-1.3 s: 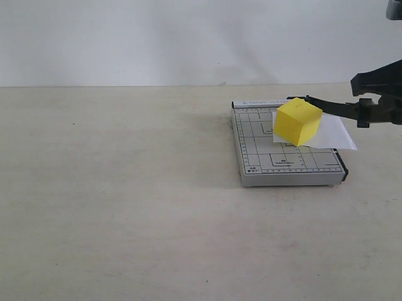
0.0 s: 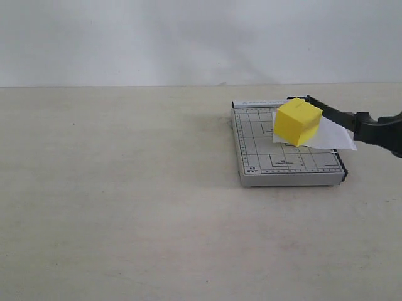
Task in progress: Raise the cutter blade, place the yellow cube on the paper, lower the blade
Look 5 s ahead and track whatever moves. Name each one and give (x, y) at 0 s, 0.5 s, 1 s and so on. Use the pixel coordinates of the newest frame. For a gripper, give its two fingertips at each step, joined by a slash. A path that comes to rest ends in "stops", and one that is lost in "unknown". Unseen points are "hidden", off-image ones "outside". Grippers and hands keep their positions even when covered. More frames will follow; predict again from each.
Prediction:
black cutter blade arm with handle: (364, 126) (362, 134) (351, 159) stops
black robot gripper: (358, 133)/(380, 121) (366, 164)/(388, 146) (351, 208)/(386, 192) (351, 208)/(386, 192) (356, 194)/(376, 177) (362, 177)/(365, 158) outside outside outside outside outside

